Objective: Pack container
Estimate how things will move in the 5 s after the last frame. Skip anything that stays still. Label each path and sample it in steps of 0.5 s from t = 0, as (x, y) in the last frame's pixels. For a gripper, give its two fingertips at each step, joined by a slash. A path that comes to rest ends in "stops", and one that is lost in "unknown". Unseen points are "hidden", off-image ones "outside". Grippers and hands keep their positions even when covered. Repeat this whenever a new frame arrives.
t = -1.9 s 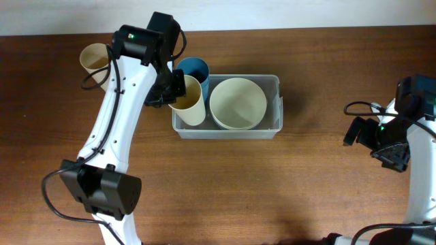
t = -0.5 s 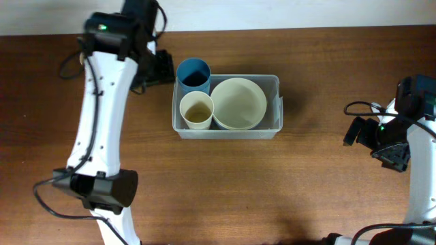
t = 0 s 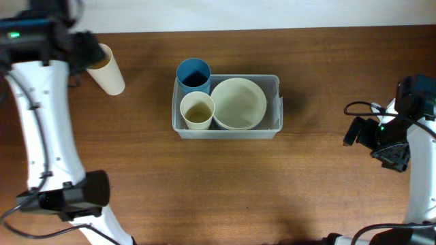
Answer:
cream cup: (103, 69) (103, 69) (103, 69) (104, 69) (105, 69) (106, 69) (105, 65) (92, 41) (109, 47) (170, 100) (175, 102)
robot's left gripper: (50, 78)/(87, 55) (46, 78)/(75, 51) (65, 78)/(92, 54) (68, 77)/(94, 54) (74, 83)/(99, 61) (80, 88)/(103, 68) (92, 81)/(92, 81) (75, 49)/(75, 49) (74, 45)/(74, 45) (144, 104)/(144, 104) (159, 105)/(159, 105)

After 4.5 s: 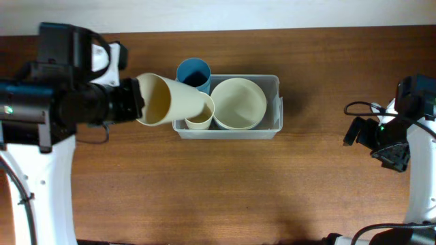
cream cup: (170, 100) (175, 102) (181, 105) (187, 107) (198, 107) stops
robot's left gripper: (144, 104)/(144, 104) (159, 105)/(159, 105) (164, 95)/(164, 95) (153, 97)/(166, 96) (144, 91)/(174, 88) (67, 102)/(109, 86) (32, 126)/(78, 99) (51, 144)/(93, 119) (73, 161)/(109, 140) (77, 159)/(112, 138) (77, 159)/(112, 138)
robot's right gripper: (346, 144)/(380, 164) (346, 144)/(380, 164) (346, 144)/(380, 164) (346, 144)/(381, 164) (346, 144)/(381, 164) (346, 144)/(381, 164) (346, 145)/(381, 164) (347, 142)/(381, 161) (349, 133)/(384, 152) (357, 133)/(396, 142) (361, 110)/(399, 112)

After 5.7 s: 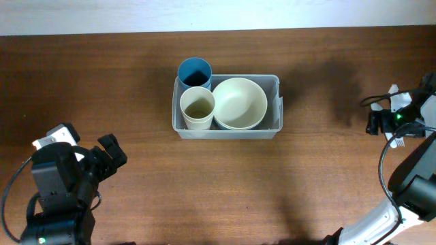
white plastic spoon: (384, 125) (384, 125) (384, 125) (384, 125) (384, 125) (380, 125) (372, 124) (365, 119) stops
robot's right gripper: (368, 131)/(399, 133) (366, 128)/(397, 127) (363, 128)/(392, 127) (360, 130)/(389, 130) (361, 129)/(389, 128) (370, 129)/(380, 129) (372, 126)/(372, 126) (358, 86)/(371, 85) (368, 111)/(383, 112) (360, 121)/(376, 123) (357, 124)/(375, 126)

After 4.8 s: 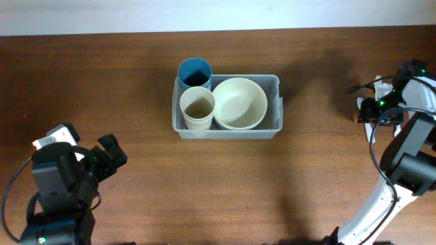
white plastic spoon: (365, 119) (366, 119) (366, 120) (360, 120) (355, 120) (355, 120) (357, 120) (358, 121) (353, 121) (342, 116) (342, 116)
robot's right gripper: (359, 121)/(376, 124) (360, 124)/(372, 126) (367, 125)/(367, 125) (369, 108)/(369, 108) (359, 111)/(367, 112) (354, 117)/(363, 118) (352, 123)/(362, 124) (358, 123)/(358, 123) (356, 115)/(356, 115) (358, 94)/(362, 94) (339, 109)/(368, 116)

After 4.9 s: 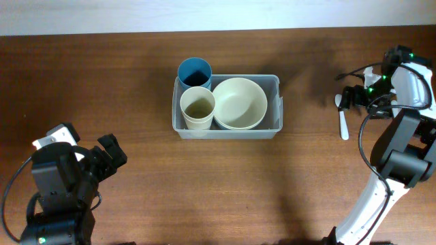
robot's right gripper: (339, 110)/(368, 117) (326, 104)/(355, 109) (322, 113)/(351, 117) (338, 116)/(345, 117) (342, 117)/(342, 117) (341, 113)/(341, 113) (341, 111)/(341, 111) (338, 113)/(342, 114) (339, 115)/(340, 115) (339, 115)/(340, 115) (342, 111)/(343, 111)

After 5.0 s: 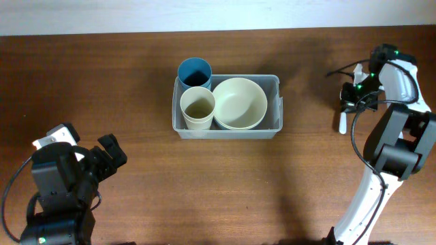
white plastic spoon: (343, 111) (345, 99) (306, 93) (272, 89) (273, 92) (276, 95) (275, 99) (271, 105) (268, 110) stops
robot's right gripper: (342, 111)/(342, 111) (344, 98)/(344, 98) (308, 80)/(308, 80) (270, 89)/(270, 89) (274, 89)/(274, 89) (274, 95)/(275, 95) (273, 98)/(274, 98) (268, 98)/(273, 98) (293, 80)/(324, 85) (375, 88)/(407, 102) (382, 110)/(412, 121)

